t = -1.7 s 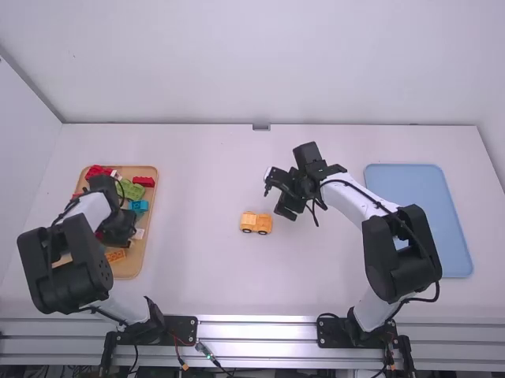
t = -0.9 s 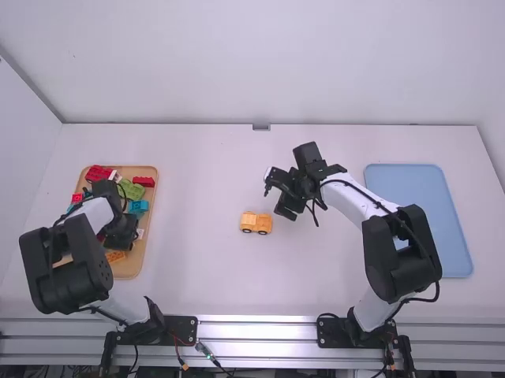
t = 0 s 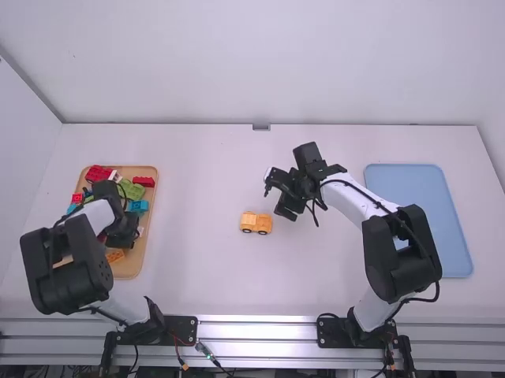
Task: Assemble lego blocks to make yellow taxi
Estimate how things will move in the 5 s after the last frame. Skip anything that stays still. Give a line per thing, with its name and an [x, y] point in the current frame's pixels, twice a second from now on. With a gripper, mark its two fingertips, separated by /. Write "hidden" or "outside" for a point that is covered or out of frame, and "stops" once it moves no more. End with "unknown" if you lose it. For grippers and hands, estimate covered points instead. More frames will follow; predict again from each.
robot's left gripper: [129, 246]/[132, 232] [126, 247]/[130, 231] [122, 251]/[128, 234] [125, 255]/[131, 238] [127, 252]/[131, 237] [126, 249]/[129, 239] [128, 248]/[131, 239] [129, 248]/[131, 241] [131, 246]/[133, 240] [136, 229]/[138, 223] [164, 183]/[169, 180]
robot's right gripper: [276, 212]/[286, 184] [276, 212]/[286, 184] [276, 212]/[286, 184] [276, 212]/[286, 184] [276, 212]/[286, 184] [276, 212]/[286, 184] [276, 212]/[286, 184] [276, 212]/[286, 184] [276, 212]/[286, 184] [262, 194]/[276, 168] [248, 170]/[267, 154]

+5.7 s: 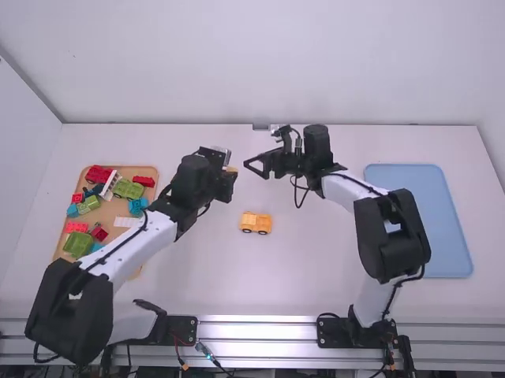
yellow lego block: [230, 172] [232, 170] [237, 166] [243, 164] [243, 169] hidden hidden hidden hidden hidden hidden
robot's left gripper: [230, 172]/[236, 174] [232, 172]/[238, 174] [235, 166]/[241, 167] [243, 162]/[249, 164] [243, 170]/[248, 172] [251, 178]/[255, 182] [253, 178]/[258, 183] [253, 180]/[258, 184] [254, 181]/[259, 186] [259, 180]/[263, 184] [262, 181]/[267, 186]
robot's right gripper: [245, 163]/[257, 157] [251, 161]/[263, 158] [252, 167]/[264, 161] [266, 174]/[273, 160] [266, 168]/[270, 162] [261, 167]/[265, 166] [261, 172]/[265, 173] [257, 179]/[261, 179] [261, 177]/[269, 174] [262, 179]/[269, 174] [258, 183]/[264, 178]

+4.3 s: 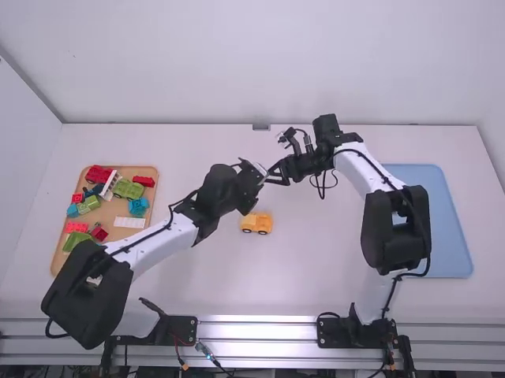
yellow lego block: hidden hidden hidden hidden [264, 176] [263, 177] [261, 178] [256, 179] stops
robot's left gripper: [257, 180]/[261, 185] [261, 180]/[265, 185] [262, 181]/[266, 185] [262, 178]/[267, 183] [243, 158]/[269, 179] [229, 155]/[254, 178] [236, 165]/[242, 188] [249, 170]/[248, 195] [251, 169]/[253, 192] [254, 176]/[255, 189] [255, 180]/[255, 187]
robot's right gripper: [262, 179]/[269, 173] [262, 181]/[268, 176] [258, 182]/[263, 179] [261, 180]/[264, 178] [260, 174]/[264, 172] [269, 171]/[273, 167] [262, 179]/[263, 172] [257, 181]/[257, 173] [253, 183]/[253, 175] stops

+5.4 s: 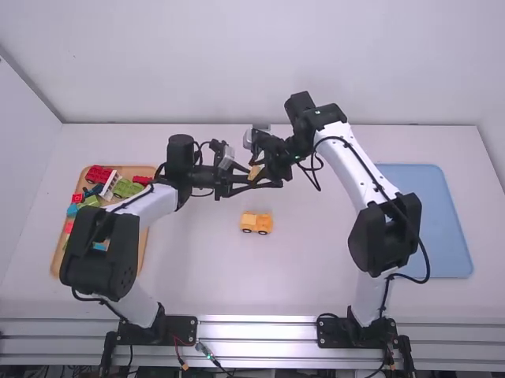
yellow lego block: [254, 173] [252, 155] [252, 140] [254, 135] [253, 133] [258, 139] [277, 163] [291, 204] hidden hidden [297, 223]
robot's left gripper: [255, 175]/[256, 183] [253, 154]/[254, 163] [253, 142]/[254, 150] [256, 136]/[257, 145] [256, 133]/[257, 142] [255, 125]/[260, 154] [227, 144]/[237, 163] [220, 141]/[232, 161] [219, 141]/[232, 161] [217, 142]/[232, 160] [224, 160]/[234, 182]
robot's right gripper: [251, 186]/[251, 165] [256, 160]/[256, 140] [264, 147]/[261, 126] [254, 140]/[251, 125] [254, 138]/[252, 126] [254, 136]/[253, 128] [272, 169]/[276, 163] [290, 218]/[292, 211] [293, 229]/[294, 222] [289, 231]/[294, 215] [284, 219]/[290, 192]

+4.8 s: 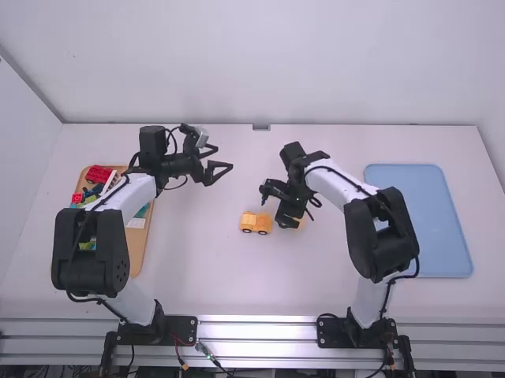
yellow lego block: [297, 223] [297, 223] [297, 222] [297, 222] [297, 222] [296, 221] [290, 219] [275, 217] [268, 218] stops
robot's left gripper: [218, 149]/[232, 166] [242, 178]/[246, 207] [254, 187]/[255, 219] [254, 188]/[256, 219] [254, 188]/[256, 219] [253, 191]/[255, 222] [253, 203]/[253, 233] [257, 209]/[257, 238] [258, 213]/[257, 232] [260, 216]/[259, 233] [260, 217]/[259, 234]
robot's right gripper: [282, 226]/[290, 200] [288, 225]/[293, 199] [292, 239]/[298, 212] [293, 236]/[299, 212] [293, 229]/[297, 215] [295, 225]/[297, 217] [291, 222]/[293, 213] [271, 223]/[273, 214] [268, 225]/[269, 215] stops

